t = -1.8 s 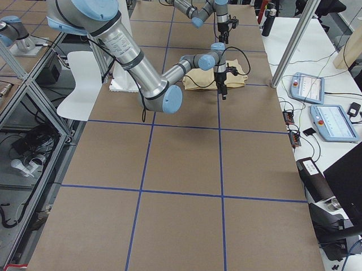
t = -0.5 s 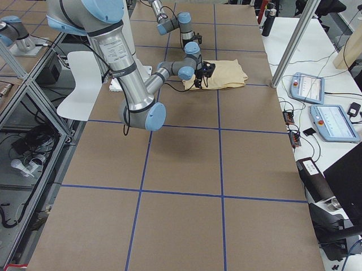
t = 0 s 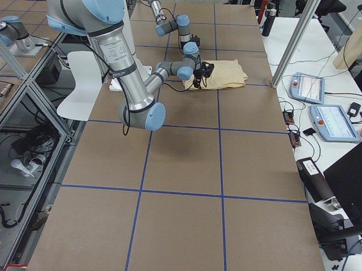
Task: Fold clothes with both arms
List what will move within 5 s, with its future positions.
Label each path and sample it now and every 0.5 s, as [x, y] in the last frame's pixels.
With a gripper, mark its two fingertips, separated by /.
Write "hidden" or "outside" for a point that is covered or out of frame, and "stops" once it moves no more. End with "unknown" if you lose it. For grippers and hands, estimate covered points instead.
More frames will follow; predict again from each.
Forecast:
pale yellow shirt: [215, 75] [215, 75] [215, 75] [215, 75] [215, 75] [215, 75] [215, 75] [215, 75] [215, 75] [212, 75] [200, 76]
robot's left gripper: [188, 64]/[188, 67] [188, 62]/[188, 66] [186, 63]/[186, 66] [185, 64]/[185, 66] [185, 65]/[185, 65] [185, 65]/[185, 65] [185, 64]/[185, 65] [185, 64]/[185, 64] [185, 64]/[185, 64] [185, 64]/[185, 64] [180, 59]/[180, 59]
robot's right gripper: [205, 78]/[200, 88] [204, 78]/[199, 88] [203, 78]/[198, 88] [203, 78]/[198, 89] [202, 78]/[197, 89] [192, 78]/[185, 85] [189, 80]/[182, 86] [191, 79]/[184, 85] [189, 81]/[185, 84] [188, 81]/[187, 81] [179, 74]/[179, 75]

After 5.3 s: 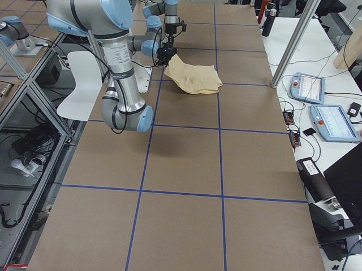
pale yellow shirt: [193, 76] [195, 78] [196, 80] [198, 79] stops
robot's left gripper: [171, 55]/[171, 55] [170, 51]/[170, 51] [191, 56]/[191, 56] [203, 57]/[203, 57] [208, 61]/[208, 61] [211, 55]/[210, 61] [214, 47]/[211, 52] [221, 23]/[217, 29] [220, 3]/[215, 9] outside outside
robot's right gripper: [168, 68]/[168, 68] [174, 70]/[173, 70] [197, 74]/[197, 75] [208, 77]/[207, 77] [213, 80]/[211, 82] [217, 73]/[210, 82] [217, 79]/[212, 88] [224, 106]/[223, 117] [224, 152]/[227, 168] [210, 179]/[214, 199] [209, 181]/[212, 202]

